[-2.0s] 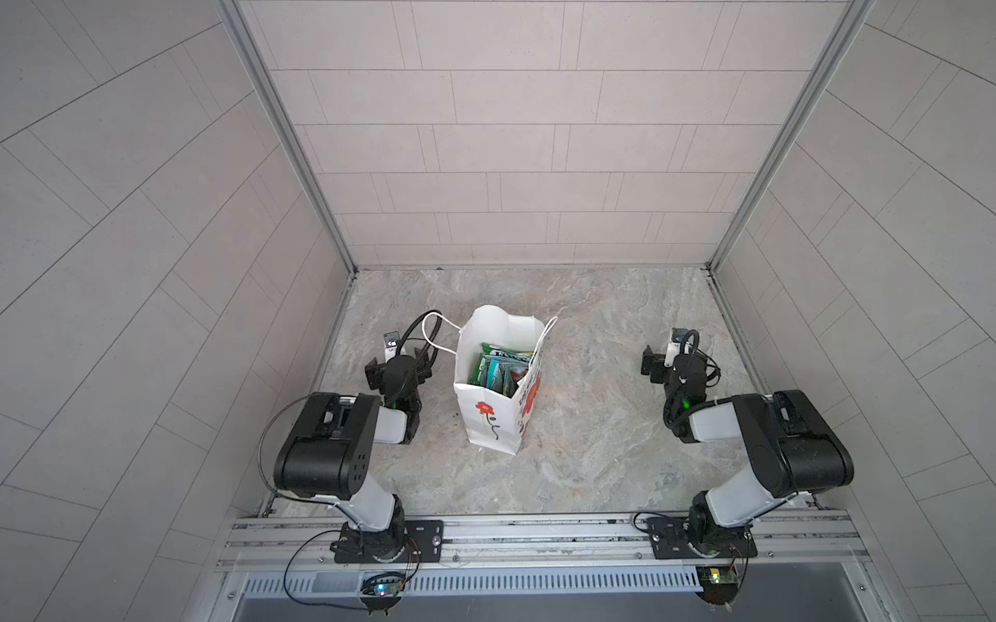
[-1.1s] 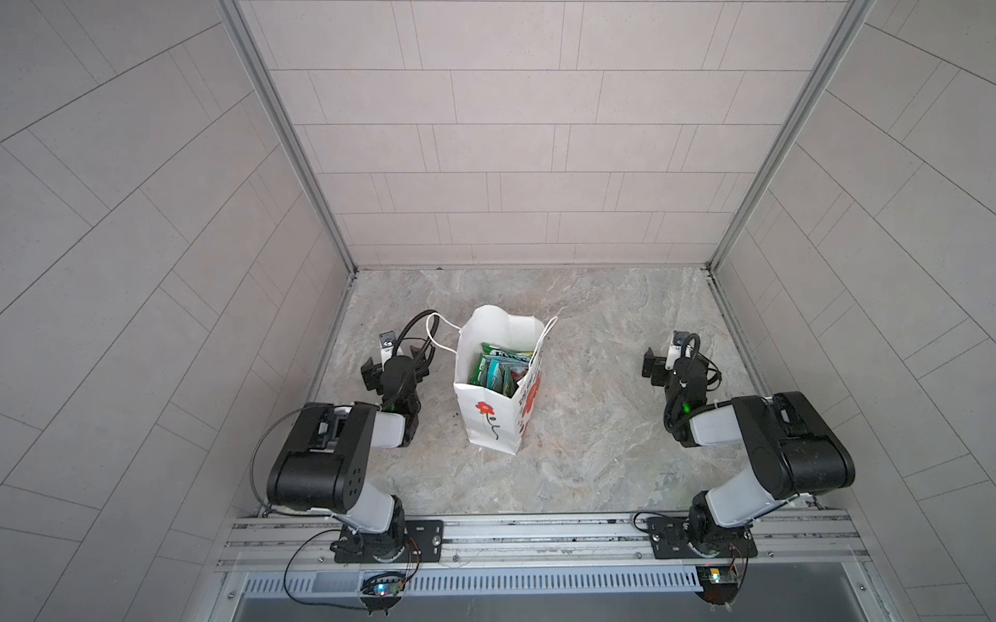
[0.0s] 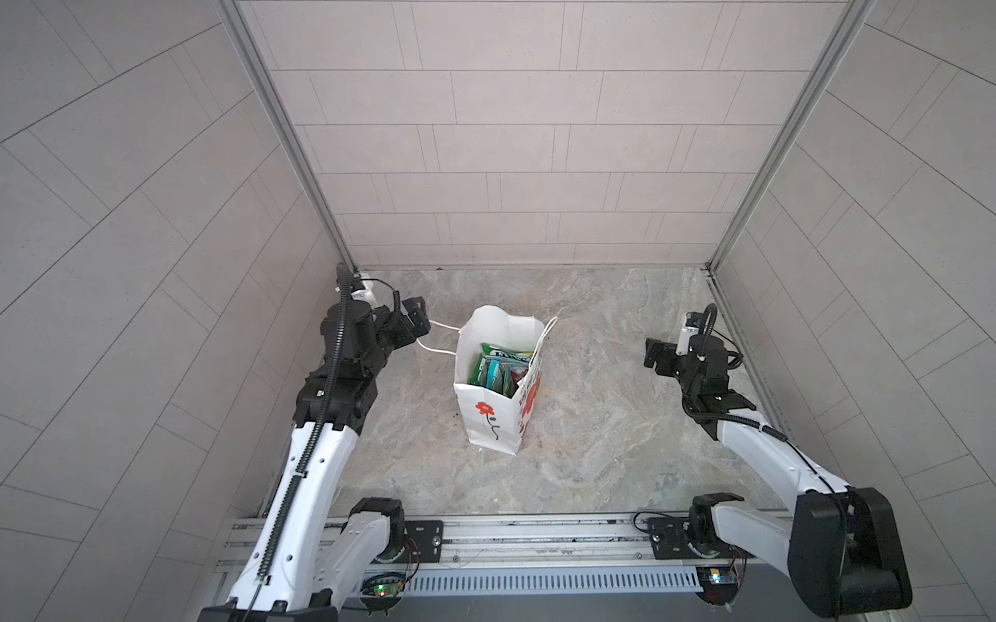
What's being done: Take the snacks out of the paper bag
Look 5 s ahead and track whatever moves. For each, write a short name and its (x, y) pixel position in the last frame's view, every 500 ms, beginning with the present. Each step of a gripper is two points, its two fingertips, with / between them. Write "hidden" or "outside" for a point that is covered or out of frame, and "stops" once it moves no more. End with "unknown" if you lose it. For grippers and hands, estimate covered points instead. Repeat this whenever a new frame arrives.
white paper bag: (498, 378) (498, 378) (498, 378) (496, 374) (493, 370) (485, 341) (481, 315) (482, 305) (495, 328) (503, 355) (503, 355)
teal snack packet: (498, 370) (498, 370) (498, 370) (496, 367) (495, 364) (484, 335) (482, 312) (484, 305) (497, 323) (515, 336) (515, 336)
green and yellow snack packet: (504, 359) (504, 359) (504, 359) (502, 355) (500, 351) (492, 325) (491, 303) (495, 294) (509, 316) (515, 334) (515, 334)
green and yellow snack packet: (484, 372) (484, 372) (484, 372) (483, 366) (482, 361) (472, 332) (470, 307) (472, 299) (486, 320) (500, 344) (500, 344)
orange snack packet: (510, 381) (510, 381) (510, 381) (507, 377) (504, 373) hidden hidden hidden (498, 346) (509, 364) (509, 364)
left gripper: (426, 328)/(420, 300) (437, 333)/(440, 308) (440, 322)/(440, 317) (451, 302)/(451, 298) (462, 283)/(462, 278) (473, 259)/(473, 254) (482, 243)/(482, 238) (495, 249)/(495, 244) (514, 271)/(515, 267) (529, 289)/(531, 285) (520, 288)/(521, 283)
right gripper: (646, 365)/(649, 339) (640, 365)/(640, 337) (632, 370)/(627, 344) (589, 393)/(577, 369) (546, 415)/(528, 393) (528, 390)/(513, 368) (516, 365)/(503, 344) (517, 365)/(507, 344) (559, 368)/(550, 343) (590, 364)/(577, 336) (563, 400)/(535, 376)

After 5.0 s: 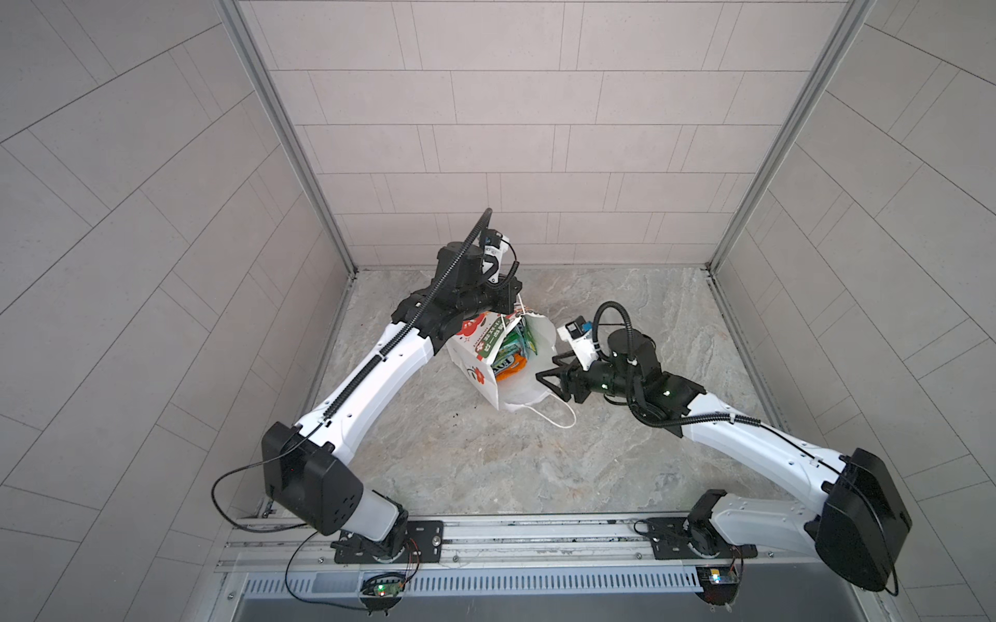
white paper bag: (503, 355) (501, 351) (500, 350) (498, 347) (496, 344) (492, 336) stops
right gripper: (563, 400)/(535, 376) (538, 406)/(507, 387) (532, 389)/(509, 364) (525, 378)/(505, 354) (519, 368)/(501, 343) (515, 358)/(500, 333) (517, 351)/(506, 333) (523, 351)/(512, 333) (519, 356)/(506, 333) (516, 351)/(504, 329) (513, 342)/(505, 327)

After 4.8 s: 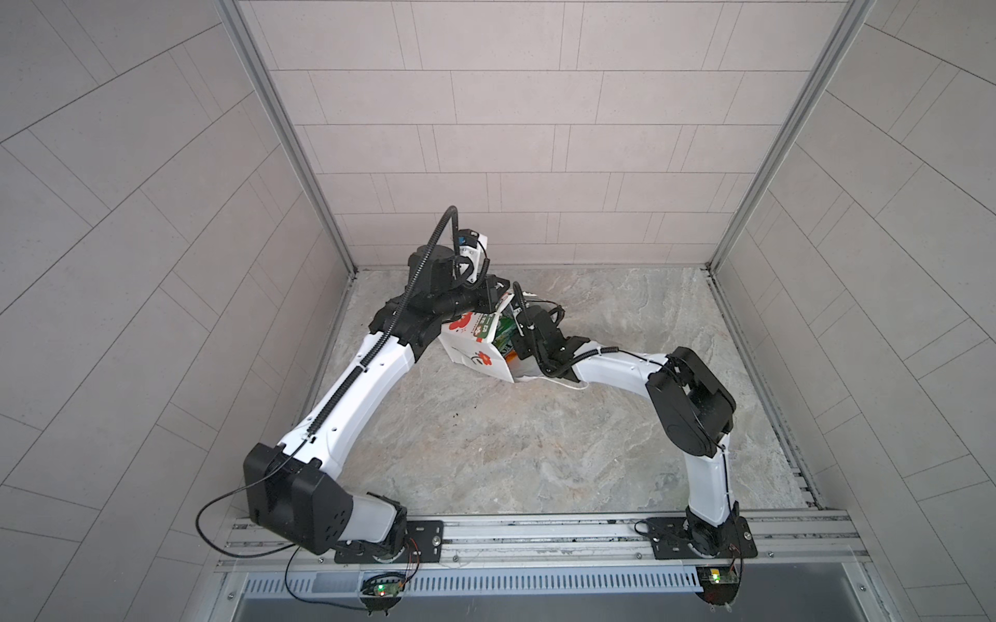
teal snack packet: hidden hidden hidden (524, 324) (545, 323) (564, 322) (568, 317) (572, 311) (580, 305) (591, 303) (591, 305)
right gripper: (514, 345)/(504, 327) (512, 338)/(506, 328) (517, 336)/(514, 331) (535, 339)/(532, 334) (566, 331)/(564, 326) (593, 323)/(592, 316) (593, 318)/(592, 312) (593, 313)/(593, 308) (596, 309)/(596, 304) (604, 310)/(604, 304) (607, 316)/(608, 304)

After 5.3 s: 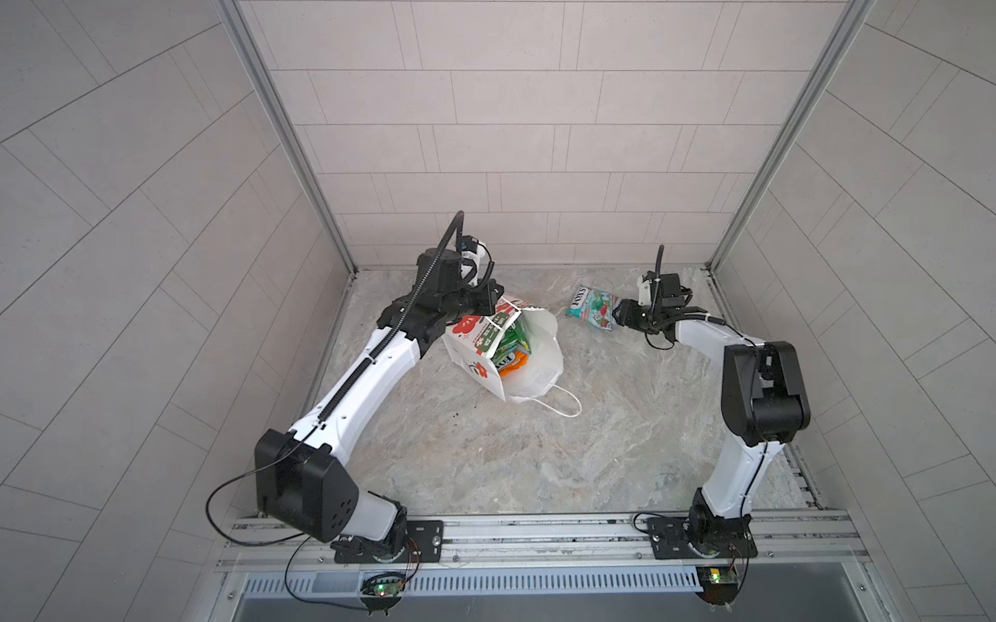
green and yellow snack packet: (510, 336) (510, 336) (510, 336) (510, 337) (508, 338) (504, 338) (500, 336) (499, 331) (505, 329) (517, 327) (530, 328)
right gripper: (613, 320)/(616, 303) (590, 348)/(582, 328) (568, 376)/(547, 352) (546, 393)/(521, 370) (531, 392)/(509, 368) (524, 382)/(505, 357) (518, 366)/(503, 343) (513, 348)/(505, 334) (518, 341)/(515, 334) (533, 342)/(530, 336) (552, 346)/(549, 340)

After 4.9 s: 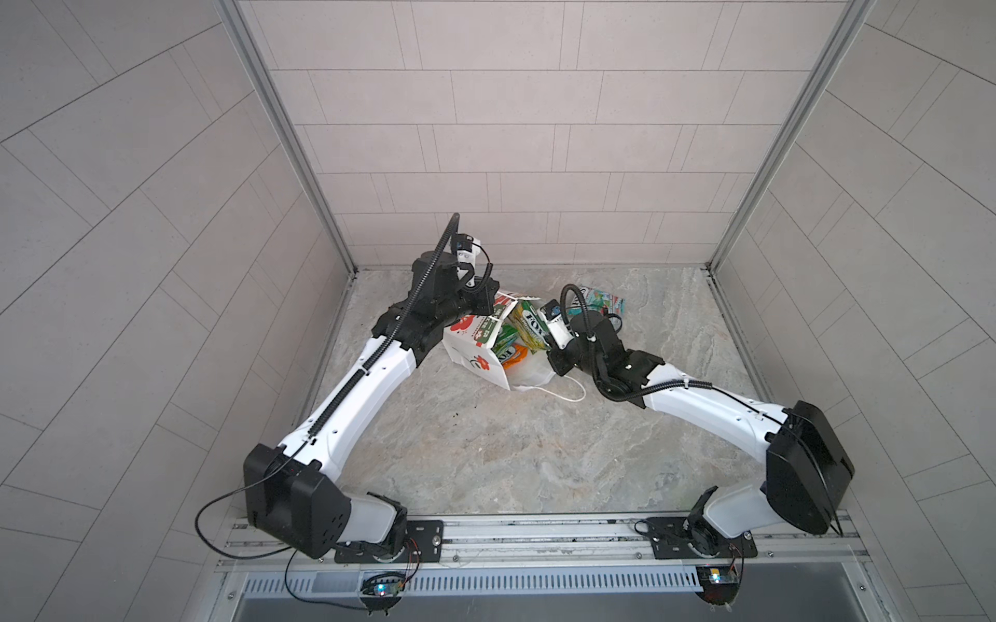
green and yellow snack packet: (528, 327) (554, 329) (601, 309) (627, 316) (637, 315) (650, 318) (647, 313) (648, 317) stops
right gripper: (548, 345)/(545, 339) (580, 345)/(578, 339) (624, 331)/(622, 325) (641, 330)/(641, 324) (647, 326)/(647, 320) (660, 325)/(660, 319) (657, 321)/(657, 315) (661, 326)/(665, 311) (659, 329)/(664, 307) (642, 336)/(636, 314) (580, 383)/(559, 356)

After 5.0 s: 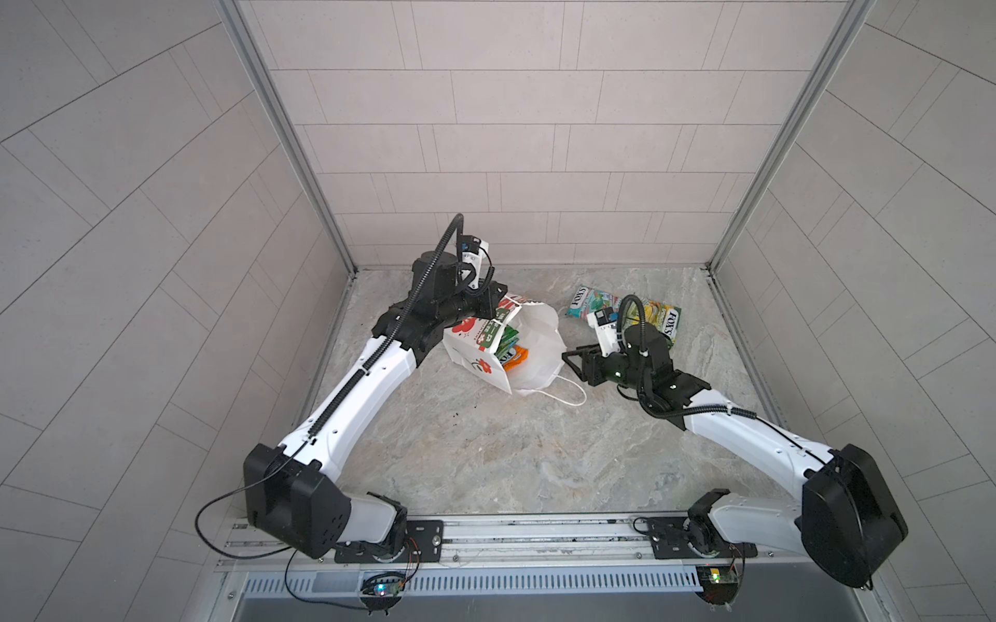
left gripper: (506, 291)/(507, 286) (509, 297)/(510, 292) (507, 303)/(509, 298) (507, 309)/(509, 305) (507, 312)/(509, 308) (507, 311)/(509, 306) (500, 311)/(502, 306) (494, 305)/(495, 301) stops
right gripper: (584, 381)/(562, 355) (535, 404)/(514, 383) (521, 390)/(503, 366) (515, 381)/(503, 359) (509, 374)/(500, 354) (500, 363)/(497, 349) (494, 355)/(494, 350) (503, 355)/(503, 350) (512, 347)/(512, 342) (518, 338)/(518, 333) (524, 334)/(524, 330)

